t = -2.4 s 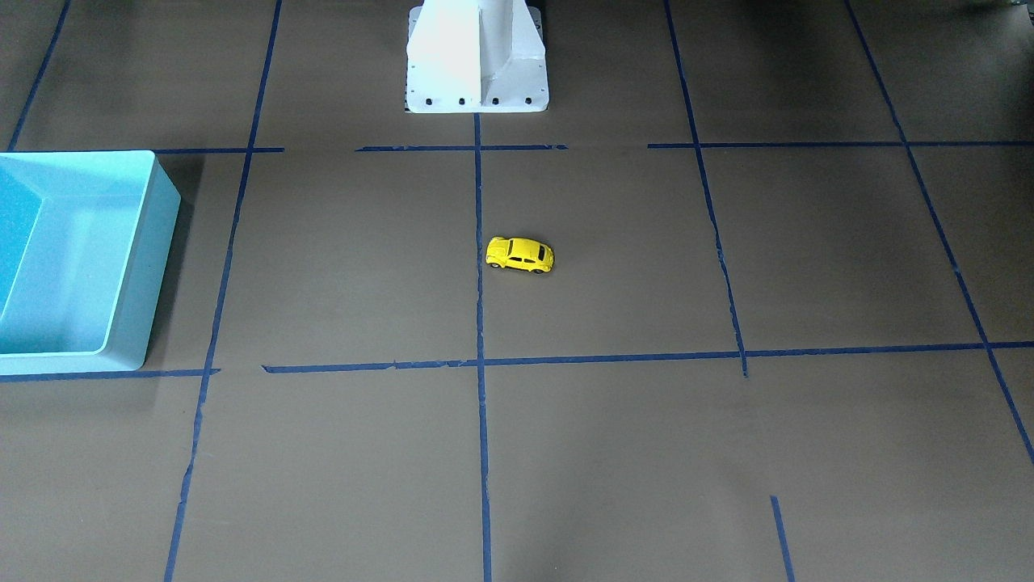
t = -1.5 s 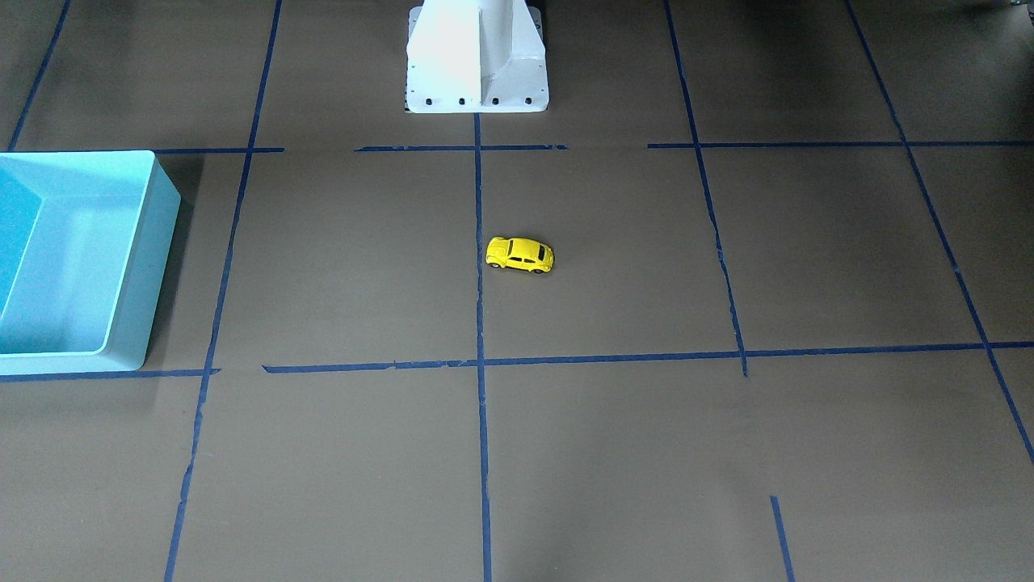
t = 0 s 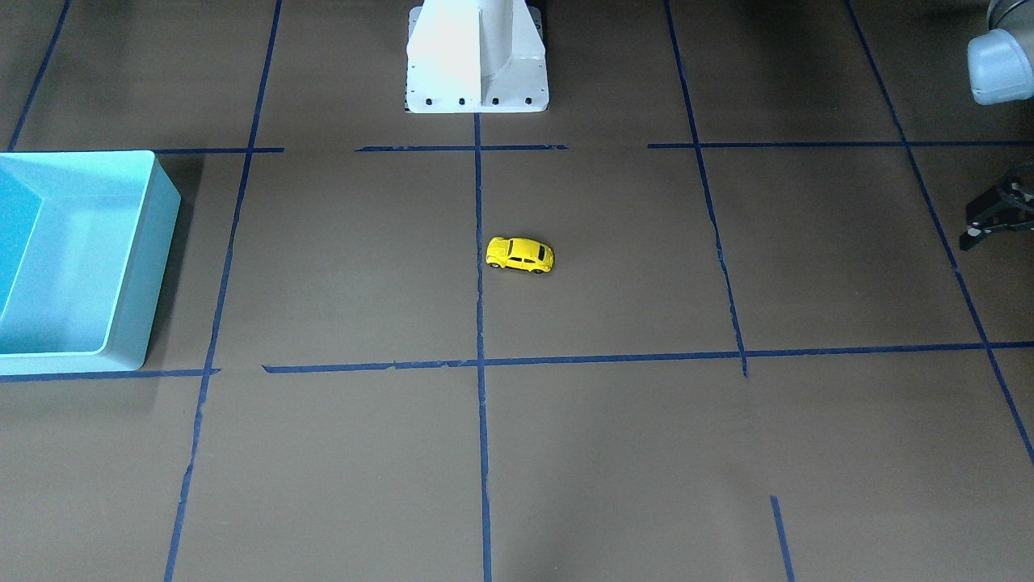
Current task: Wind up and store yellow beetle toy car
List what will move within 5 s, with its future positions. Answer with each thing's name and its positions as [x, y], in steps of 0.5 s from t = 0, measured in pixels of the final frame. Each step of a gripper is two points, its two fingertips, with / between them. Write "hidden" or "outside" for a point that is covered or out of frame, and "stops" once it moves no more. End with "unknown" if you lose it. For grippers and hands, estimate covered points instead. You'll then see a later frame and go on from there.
robot's left gripper: outside/[966, 245] [891, 255]/[826, 222] [717, 235]/[674, 190] [607, 203]/[578, 152] [556, 185]/[532, 132] [542, 189]/[526, 136] [540, 208]/[543, 156] [543, 230]/[551, 180] [538, 250]/[546, 203] [528, 268]/[537, 222] [524, 271]/[533, 226]

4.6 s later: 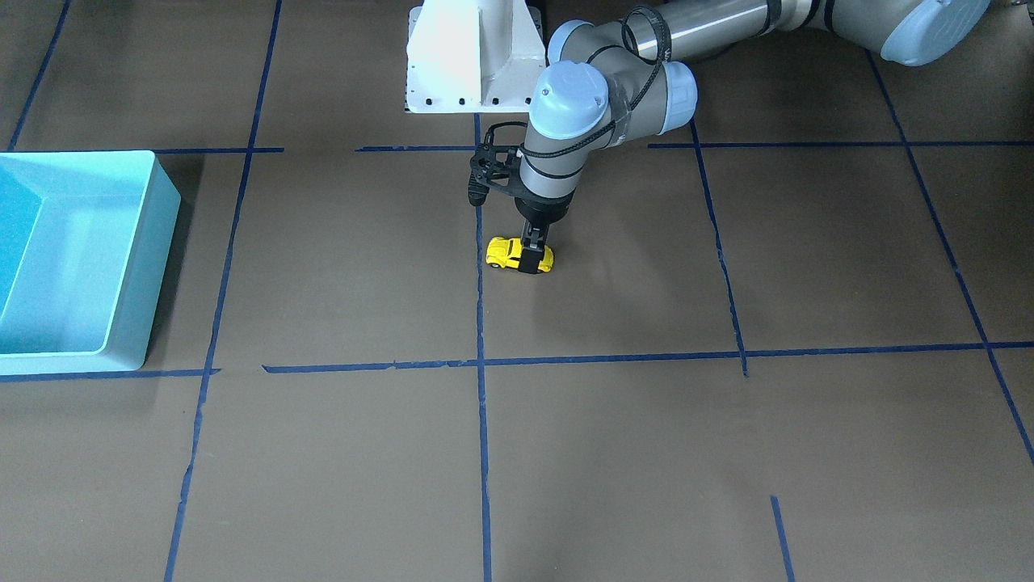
yellow beetle toy car: [520, 254] [520, 254] [520, 254] [518, 254] [517, 255] [513, 255] [505, 255] stops
robot's left gripper: [527, 269]/[536, 223] [524, 272]/[533, 226] [521, 274]/[531, 230] [515, 278]/[524, 235] [516, 270]/[520, 247] [512, 267]/[514, 244] [506, 267]/[506, 244] [501, 271]/[502, 248] stops

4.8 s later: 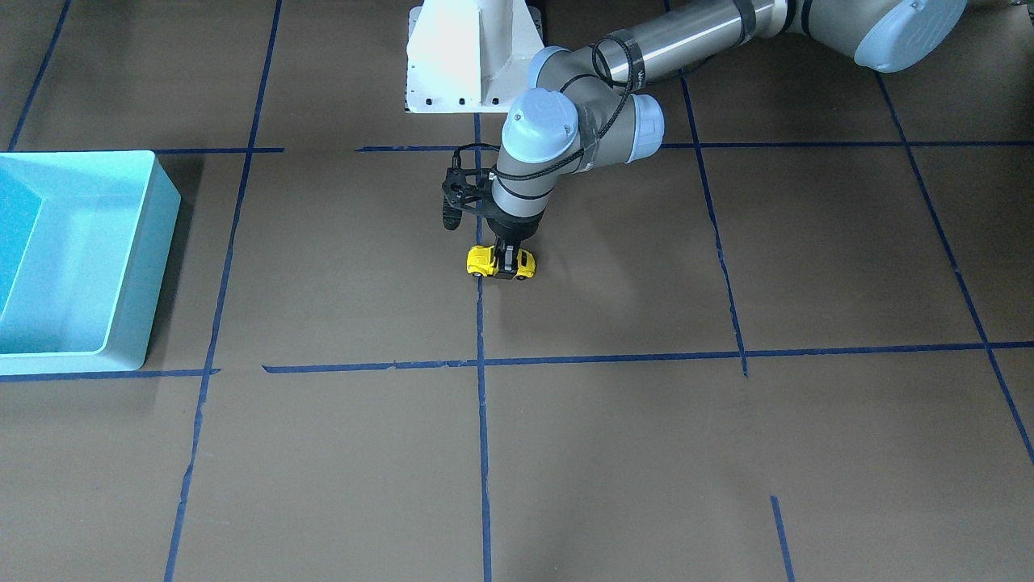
yellow beetle toy car: [501, 262] [502, 262] [503, 263] [505, 264] [508, 264] [511, 265] [515, 265] [521, 265] [527, 264] [533, 262] [539, 261]
robot's left gripper: [500, 274]/[501, 251] [500, 275]/[502, 252] [502, 276]/[504, 253] [504, 276]/[506, 254] [506, 277]/[508, 254] [510, 277]/[511, 254] [513, 277]/[515, 255] [520, 277]/[521, 254] [526, 276]/[528, 253] [531, 275]/[532, 252] [537, 273]/[538, 251]

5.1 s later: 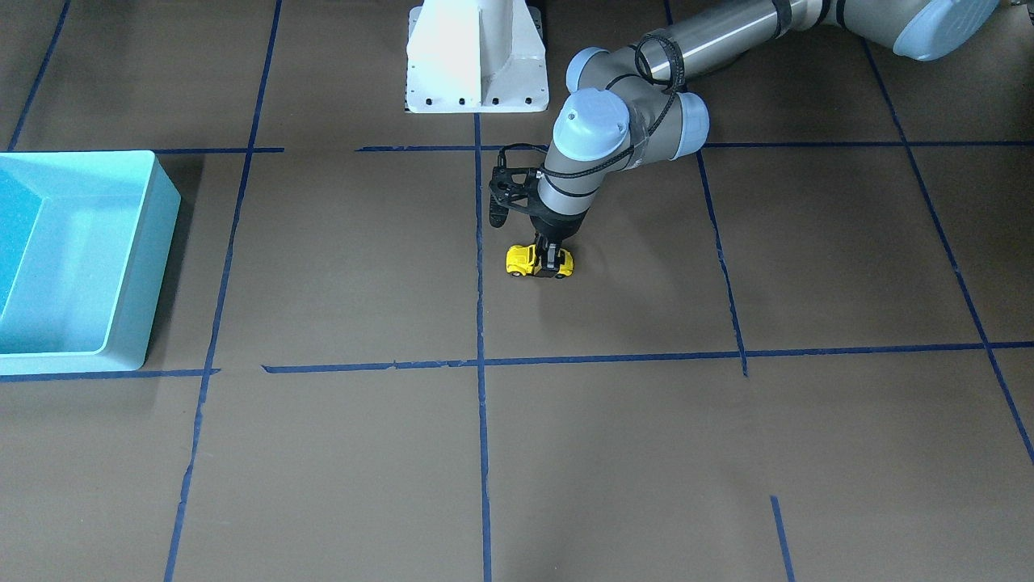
yellow beetle toy car: [540, 260] [544, 259] [549, 258] [554, 257] [558, 255] [562, 253] [566, 252] [567, 252] [514, 248] [430, 242] [262, 231]
robot's left gripper: [538, 273]/[539, 251] [542, 272]/[543, 249] [547, 270]/[548, 248] [554, 269]/[554, 246] [556, 268]/[558, 246] [562, 266]/[562, 244] [565, 264]/[566, 242] [566, 264]/[567, 241] [566, 270]/[568, 225] stops

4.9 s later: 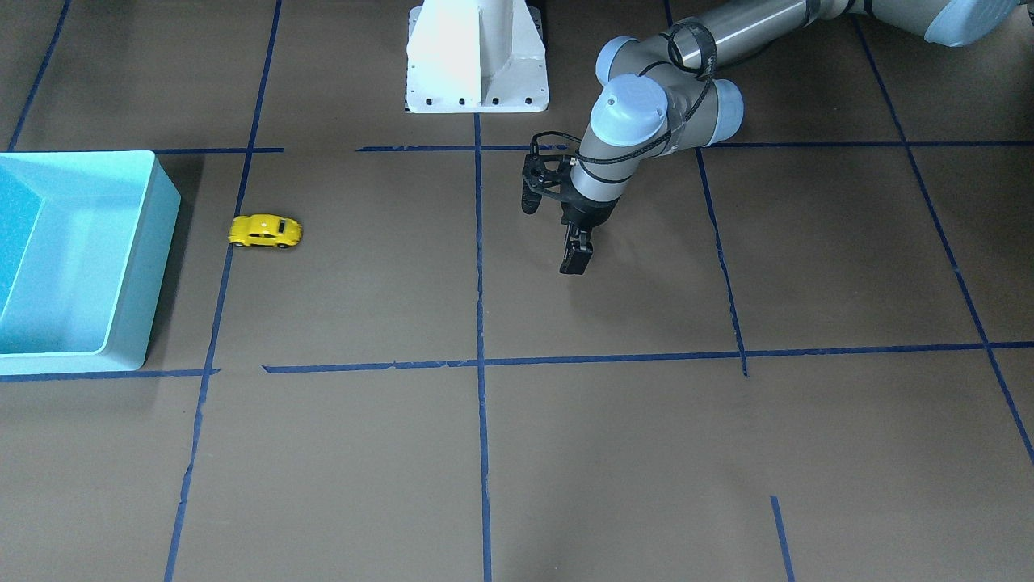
yellow beetle toy car: [265, 231] [244, 230] [223, 229] [208, 228] stops
robot's left gripper: [566, 270]/[568, 225] [570, 267]/[571, 223] [637, 263]/[628, 216] [808, 292]/[770, 241] [1019, 296]/[951, 253] outside outside outside stops
robot's right gripper: outside outside outside outside outside [26, 137]/outside [151, 108]/[95, 155] [179, 127]/[143, 176] [214, 170]/[191, 217] [222, 195]/[204, 240] [225, 199]/[209, 244]

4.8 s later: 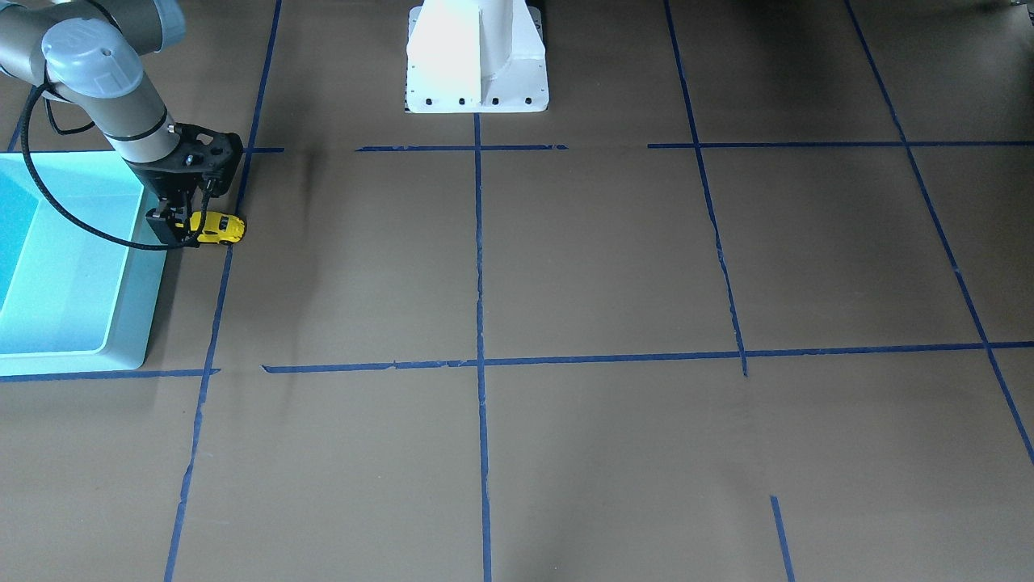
yellow beetle toy car: [208, 228] [208, 228] [208, 228] [208, 228] [218, 206] [208, 182] [133, 154] [76, 180] [36, 211] [65, 233] [90, 253]
robot's right gripper: [222, 199]/[205, 244] [229, 198]/[214, 242] [229, 198]/[215, 243] [228, 200]/[214, 242] [234, 205]/[228, 227] [237, 172]/[229, 194] [161, 144]/[152, 168] [66, 160]/[58, 185] [55, 207]/[47, 233] [104, 240]/[97, 264] [119, 243]/[112, 267]

